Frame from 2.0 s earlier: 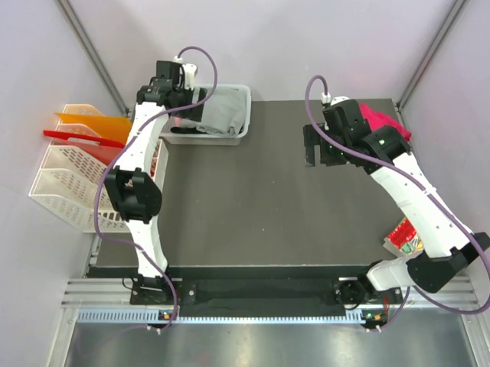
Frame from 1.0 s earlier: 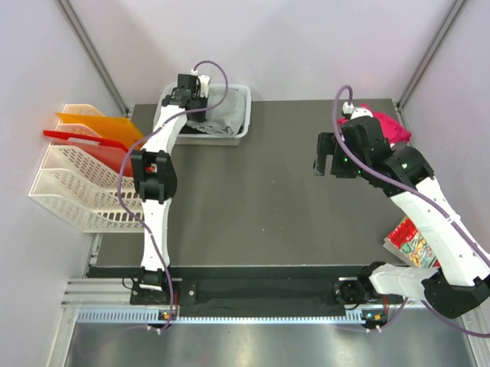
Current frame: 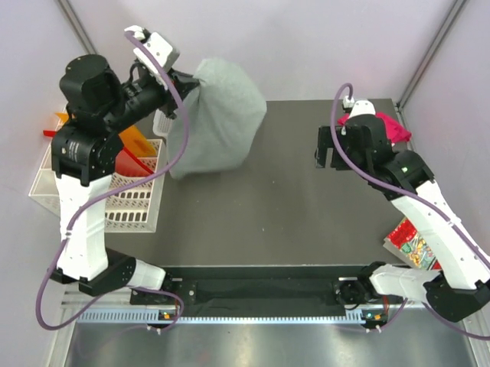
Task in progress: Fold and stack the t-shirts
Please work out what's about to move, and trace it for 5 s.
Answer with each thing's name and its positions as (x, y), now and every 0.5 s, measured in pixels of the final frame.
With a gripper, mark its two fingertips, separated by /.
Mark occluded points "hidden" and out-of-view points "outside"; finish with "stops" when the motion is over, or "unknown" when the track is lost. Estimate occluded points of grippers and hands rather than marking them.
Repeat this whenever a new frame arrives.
grey t-shirt: (216, 119) (229, 160) (265, 169) (273, 191) (272, 203) (272, 203) (272, 203) (269, 197) (261, 182) (274, 173) (293, 220)
robot's left gripper: (197, 79)/(197, 79) (224, 114)/(224, 114) (294, 113)/(294, 113) (294, 149)/(308, 173) (207, 164)/(228, 174) (206, 192)/(226, 203) (198, 187)/(219, 196) (203, 190)/(218, 196) (213, 163)/(213, 163) (173, 137)/(173, 137) (237, 179)/(245, 185)
robot's right gripper: (317, 153)/(347, 152) (329, 144)/(360, 145) (344, 145)/(375, 149) (343, 148)/(374, 152) (311, 172)/(338, 171) (292, 193)/(316, 189) (278, 193)/(300, 188) (286, 198)/(294, 196) (282, 164)/(282, 164) (295, 133)/(295, 133) (324, 202)/(325, 202)

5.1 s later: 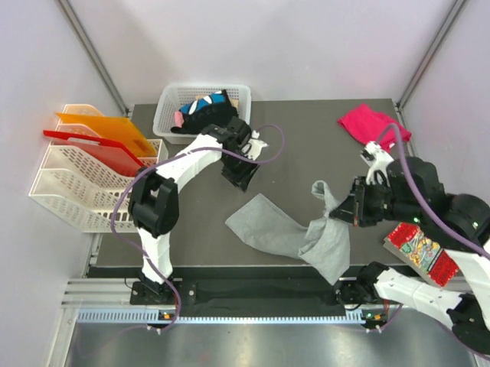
grey t-shirt: (299, 233) (297, 238) (294, 236) (279, 202) (257, 165) (260, 200) (266, 213) (269, 215) stops
robot's left gripper: (238, 186)/(246, 192) (247, 199)/(256, 208) (251, 200)/(261, 209) (258, 187)/(258, 187) (182, 133)/(182, 133) (187, 165)/(187, 165) (185, 174)/(185, 174) (183, 178)/(183, 178) stops
robot's right gripper: (332, 212)/(332, 212) (329, 219)/(329, 219) (325, 215)/(325, 215) (320, 211)/(321, 211) (319, 162)/(320, 162) (323, 195)/(329, 194) (323, 217)/(342, 217) (327, 213)/(344, 214) (312, 207)/(324, 209) stops

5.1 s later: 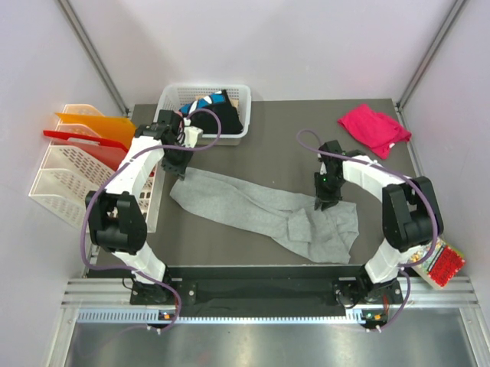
grey t-shirt: (269, 215) (269, 215) (269, 221) (274, 227) stops
robot's left gripper: (183, 178)/(183, 178) (182, 178)/(182, 178) (181, 177)/(181, 177) (180, 171)/(180, 171) (159, 203)/(179, 215) (164, 180)/(184, 191) (171, 182)/(189, 191) (170, 184)/(187, 193) (176, 190)/(186, 194) (169, 186)/(187, 194) (174, 187)/(189, 192)
robot's right gripper: (316, 208)/(321, 208) (319, 203)/(319, 203) (323, 272)/(326, 273) (322, 231)/(336, 233) (332, 223)/(344, 225) (326, 218)/(335, 220) (326, 222)/(333, 223) (327, 223)/(330, 223) stops

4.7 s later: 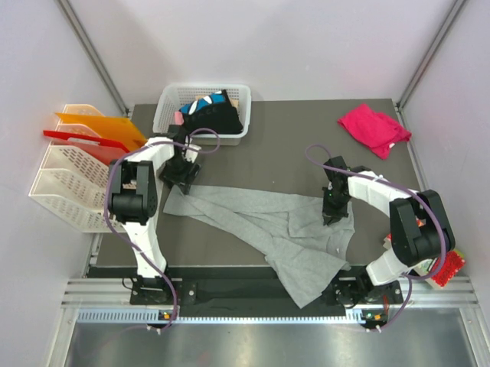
grey t-shirt: (276, 232) (273, 230) (273, 230) (273, 230) (273, 230) (270, 228) (272, 217) (270, 220) (268, 228) stops
robot's left gripper: (171, 187)/(187, 194) (177, 185)/(191, 189) (181, 177)/(194, 181) (178, 180)/(190, 183) (176, 181)/(184, 182) (185, 176)/(185, 176) (177, 136)/(177, 136) (162, 195)/(177, 201) (177, 205)/(188, 212) (178, 233)/(186, 240) (183, 231)/(191, 236)
robot's right gripper: (326, 223)/(327, 223) (326, 224)/(326, 224) (325, 224)/(326, 224) (325, 224)/(326, 224) (325, 225)/(326, 225) (326, 219)/(326, 219) (336, 158)/(337, 159) (346, 206)/(347, 206) (341, 202)/(342, 202) (337, 199)/(338, 199) (336, 198)/(336, 198)

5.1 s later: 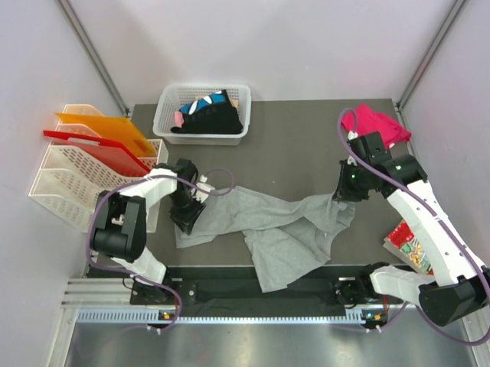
grey t-shirt: (268, 227) (266, 216) (276, 207) (285, 210) (266, 223) (263, 223) (262, 217) (262, 218) (262, 218) (262, 218) (261, 213)
robot's left gripper: (185, 231)/(190, 234) (188, 218)/(188, 218) (175, 113)/(175, 113) (151, 151)/(151, 151) (177, 189)/(177, 189) (182, 177)/(182, 177) (171, 169)/(185, 182) (179, 190)/(192, 201) (184, 188)/(194, 197) (186, 184)/(192, 189) (187, 184)/(187, 184)
robot's right gripper: (336, 197)/(336, 197) (336, 197)/(336, 197) (353, 154)/(354, 154) (394, 152)/(395, 152) (348, 173)/(349, 173) (339, 162)/(339, 162) (336, 162)/(337, 162) (334, 165)/(334, 165) (333, 169)/(333, 169) stops

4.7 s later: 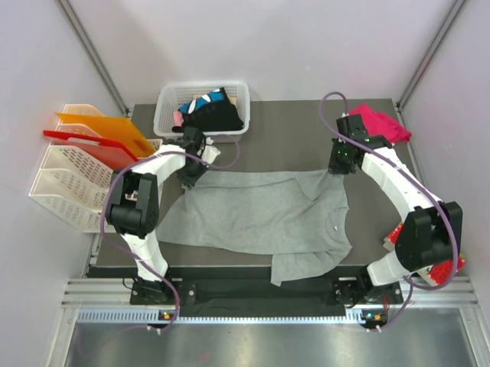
grey t-shirt: (262, 218) (261, 209) (260, 202) (275, 201) (293, 199) (269, 187) (283, 170) (304, 190) (280, 220) (258, 235) (257, 215)
robot's left gripper: (188, 186)/(191, 188) (179, 152)/(179, 153) (151, 149)/(151, 149) (124, 106)/(124, 106) (137, 154)/(137, 154) (145, 130)/(145, 130) (165, 103)/(165, 103) (134, 156)/(134, 157) (113, 191)/(113, 191) (153, 179)/(153, 179) (172, 152)/(172, 152)
robot's right gripper: (333, 171)/(333, 171) (339, 150)/(339, 150) (363, 160)/(364, 160) (392, 133)/(392, 133) (392, 160)/(392, 160) (380, 133)/(380, 133) (370, 108)/(371, 108) (402, 171)/(402, 171) (429, 211)/(429, 211) (371, 164)/(372, 164) (359, 142)/(359, 142)

